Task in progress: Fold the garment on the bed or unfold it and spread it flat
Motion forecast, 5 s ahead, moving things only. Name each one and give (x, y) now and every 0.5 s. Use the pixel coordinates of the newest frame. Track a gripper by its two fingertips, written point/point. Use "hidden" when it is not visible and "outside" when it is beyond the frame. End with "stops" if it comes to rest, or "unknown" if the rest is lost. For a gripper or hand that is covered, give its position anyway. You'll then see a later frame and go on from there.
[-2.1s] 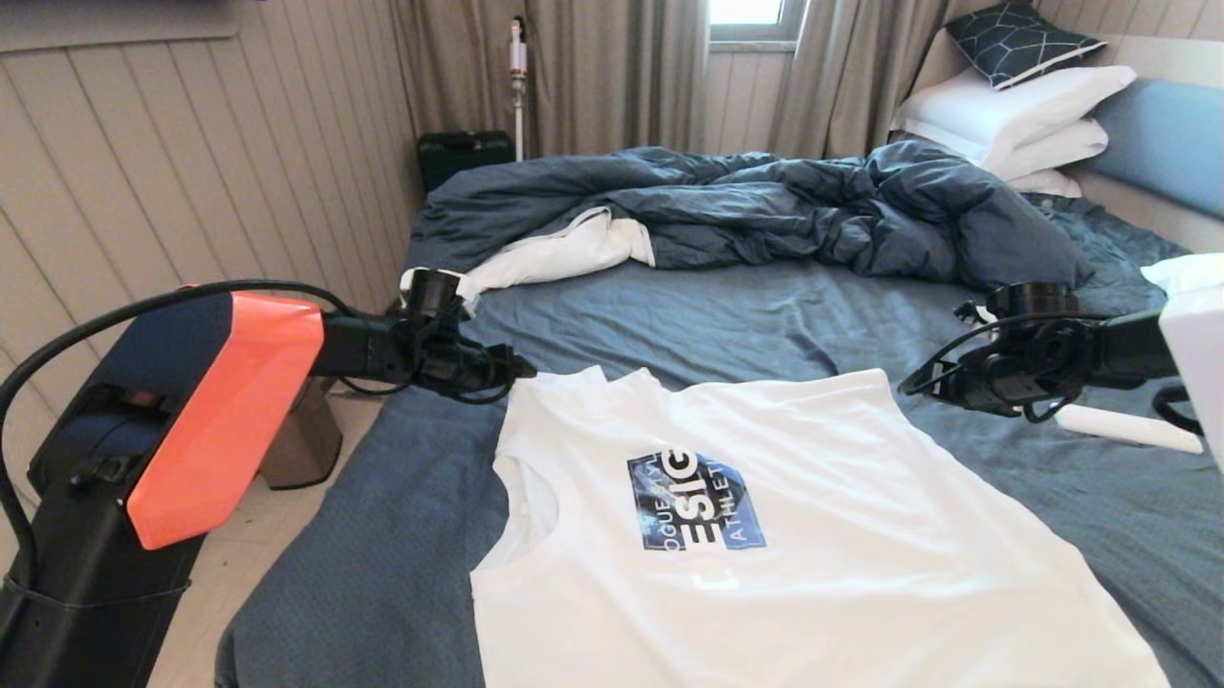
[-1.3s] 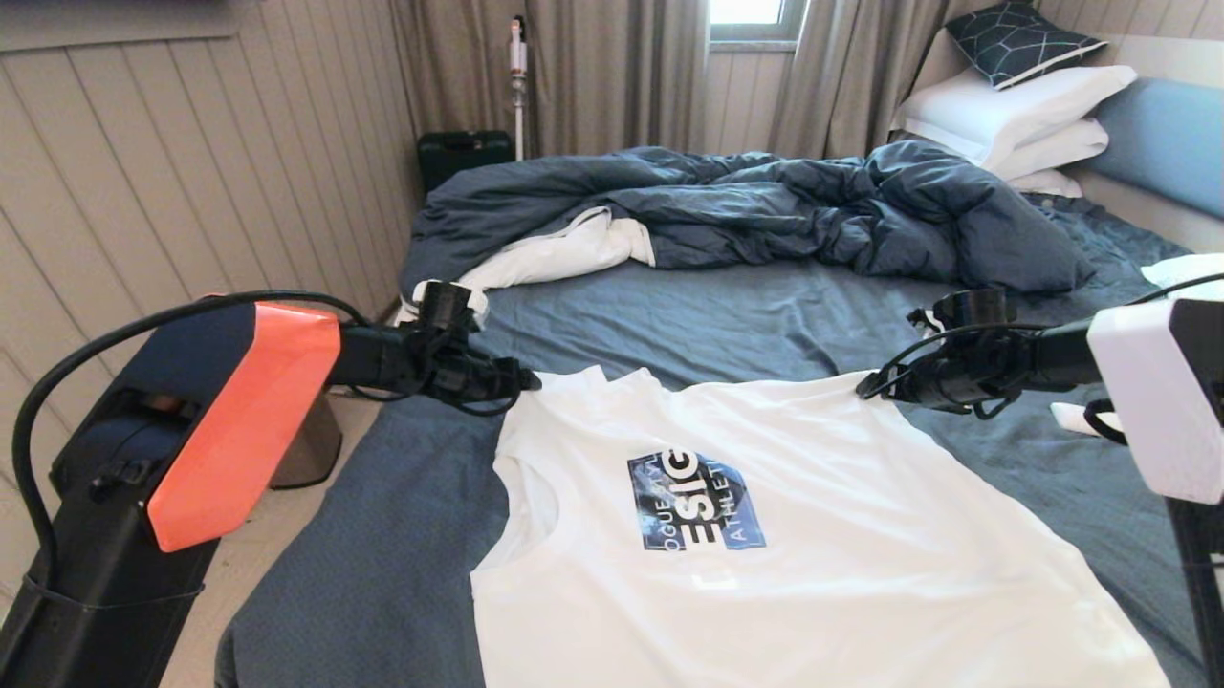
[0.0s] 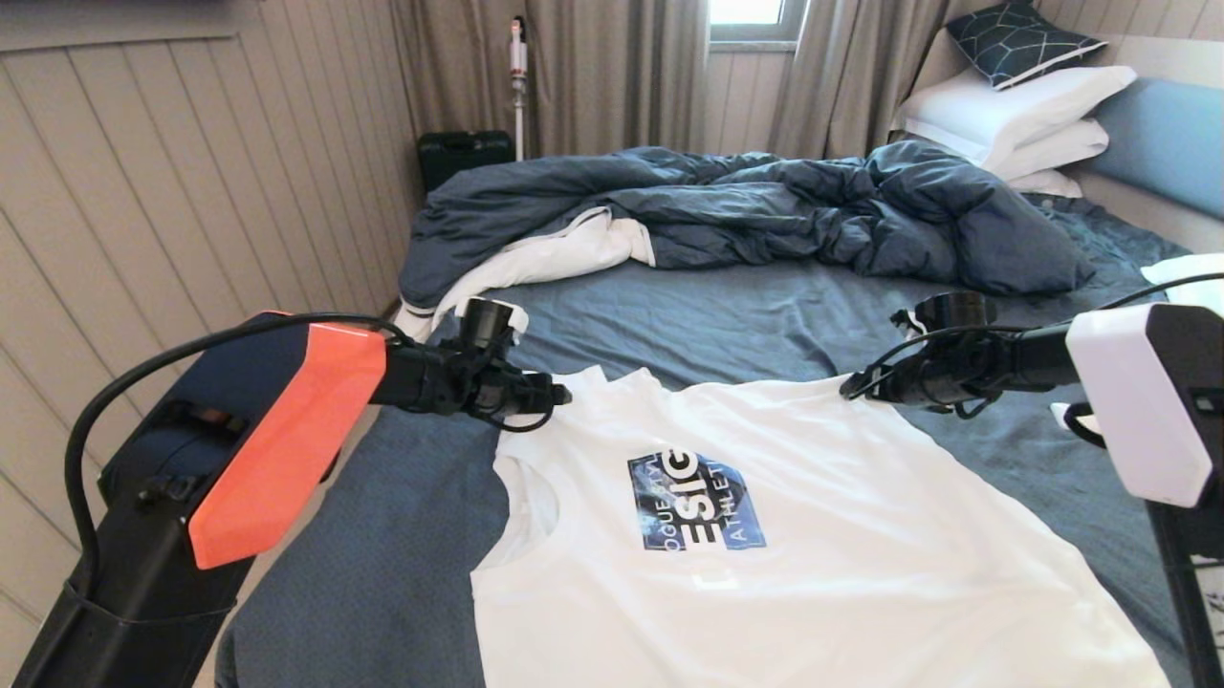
white sleeveless printed shirt: (773, 548) (773, 548) (773, 548) (773, 548) (773, 548) (773, 548) (773, 548) (768, 544) (764, 538) (755, 530) (744, 522)
robot's left gripper: (502, 399)/(565, 395) (502, 397)/(565, 393) (502, 396)/(565, 392) (503, 398)/(566, 394) (503, 400)/(566, 396) (503, 402)/(566, 399) (518, 396)/(550, 394) (527, 377)/(529, 377) (515, 365)/(518, 365) (507, 354)/(510, 354) (489, 345)/(492, 345)
robot's right gripper: (842, 388)/(908, 400) (838, 394)/(898, 415) (850, 384)/(909, 405) (843, 390)/(902, 410) (855, 398)/(890, 410) (872, 402)/(874, 403) (872, 399)/(874, 400) (881, 387)/(883, 387) (890, 369)/(893, 370) (894, 357)/(896, 358) (895, 349)/(897, 350)

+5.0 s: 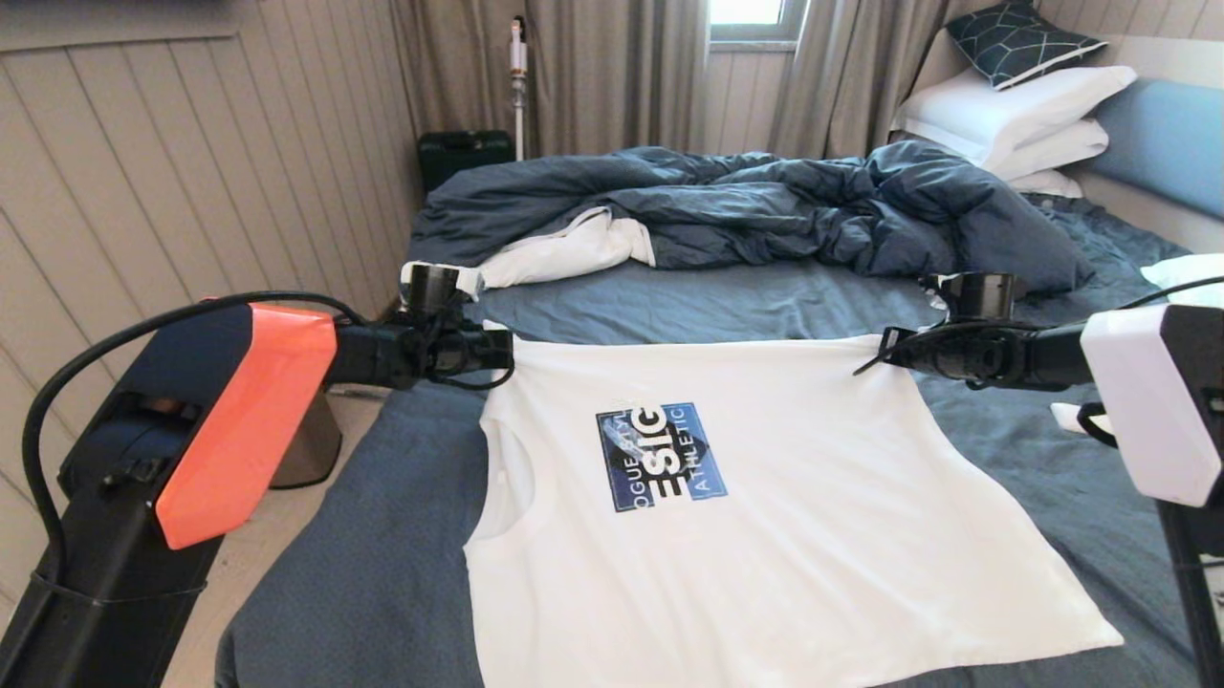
robot's left gripper: (489, 345)/(492, 345) (488, 351)/(490, 351) (488, 359)/(490, 359) (478, 364)/(497, 364) (464, 356)/(509, 356) (437, 327)/(477, 325) (379, 287)/(381, 286) (43, 334)/(46, 333) outside outside outside
robot's right gripper: (895, 349)/(897, 350) (891, 359)/(893, 359) (883, 366)/(886, 367) (874, 368)/(894, 370) (863, 358)/(910, 365) (881, 339)/(922, 347) (948, 335)/(950, 336) (1120, 400)/(1124, 401) outside outside outside

